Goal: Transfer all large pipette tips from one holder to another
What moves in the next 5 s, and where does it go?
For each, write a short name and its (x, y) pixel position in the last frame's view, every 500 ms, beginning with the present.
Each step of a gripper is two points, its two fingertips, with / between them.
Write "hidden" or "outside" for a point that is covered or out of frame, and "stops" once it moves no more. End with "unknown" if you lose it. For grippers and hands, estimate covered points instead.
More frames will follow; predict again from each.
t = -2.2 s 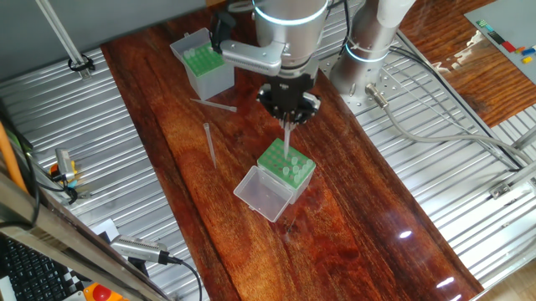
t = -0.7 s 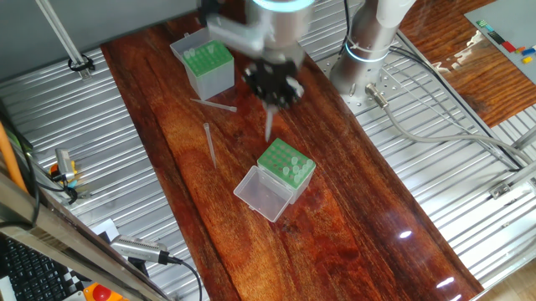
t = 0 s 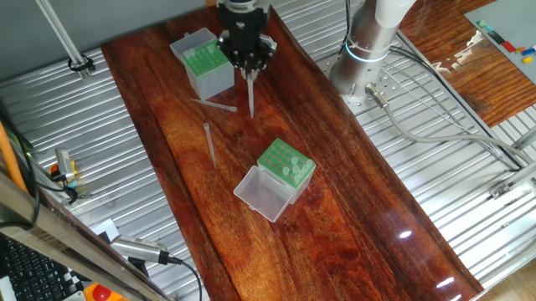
clear large pipette tip: (250, 95) (241, 82) (225, 55) (216, 39) (207, 26) (203, 24) (202, 25) (198, 29) (198, 30) (198, 32) (200, 34)
gripper: (252, 76)/(248, 76) (237, 56)/(234, 56) (220, 28)/(217, 28) (218, 25)/(215, 24) (203, 5)/(200, 4) (203, 5)/(200, 4) (199, 7)/(197, 6) (197, 11)/(194, 10) (197, 13)/(194, 12) (198, 16)/(196, 15) (201, 17)/(198, 16)

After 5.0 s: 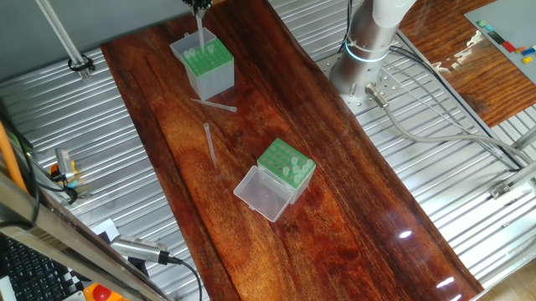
clear large pipette tip: (200, 34) (202, 34) (202, 34) (202, 34) (203, 33) (203, 41) (204, 48) (206, 57) (208, 67) stops
gripper: (200, 17)/(198, 16) (202, 17)/(199, 16) (202, 16)/(200, 16) (202, 16)/(199, 16) (202, 16)/(200, 15) (203, 20)/(200, 19) (203, 28)/(201, 27) (205, 34)/(202, 33) (210, 31)/(193, 26) (209, 30)/(199, 25) (208, 34)/(208, 34)

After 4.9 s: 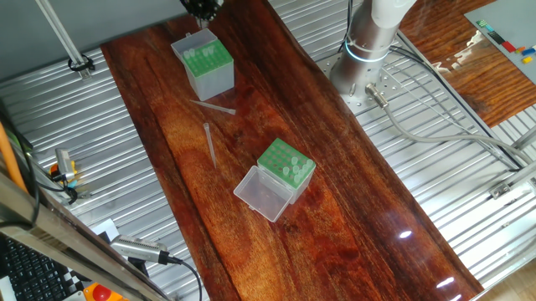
gripper: (204, 29)/(202, 28) (222, 52)/(222, 52) (234, 70)/(234, 70) (252, 93)/(245, 91) (270, 115)/(263, 113) (282, 129)/(272, 125) (299, 150)/(284, 146) (300, 156)/(288, 153) (299, 153)/(284, 149) (300, 157)/(286, 152) (298, 159)/(290, 156)

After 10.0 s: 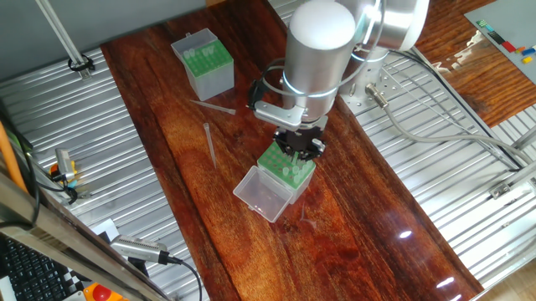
clear large pipette tip: (292, 171) (293, 161) (297, 147) (302, 138) (301, 139) (297, 133) (273, 105) (255, 90) (234, 78) (224, 103) (214, 128)
gripper: (298, 160)/(295, 159) (299, 152)/(295, 151) (305, 132)/(301, 131) (309, 122)/(305, 121) (309, 122)/(305, 121) (301, 116)/(297, 115) (273, 87)/(269, 85) (259, 72)/(255, 72) (230, 46)/(227, 45) (224, 39)/(217, 37) (206, 14)/(201, 12)

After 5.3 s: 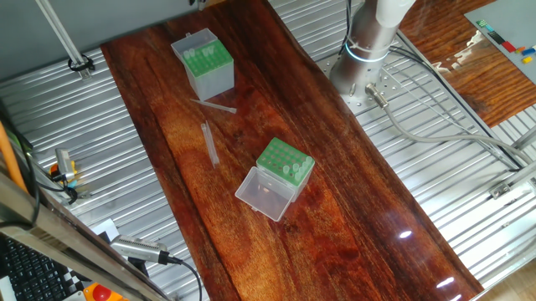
gripper: (200, 8)/(195, 6) (201, 9)/(194, 5) (202, 8)/(195, 6) (201, 9)/(197, 7) (213, 39)/(207, 37) (215, 49)/(214, 48) (230, 71)/(224, 69) (252, 106)/(244, 104) (265, 128)/(257, 126) (275, 159)/(267, 156) (276, 158)/(268, 156)

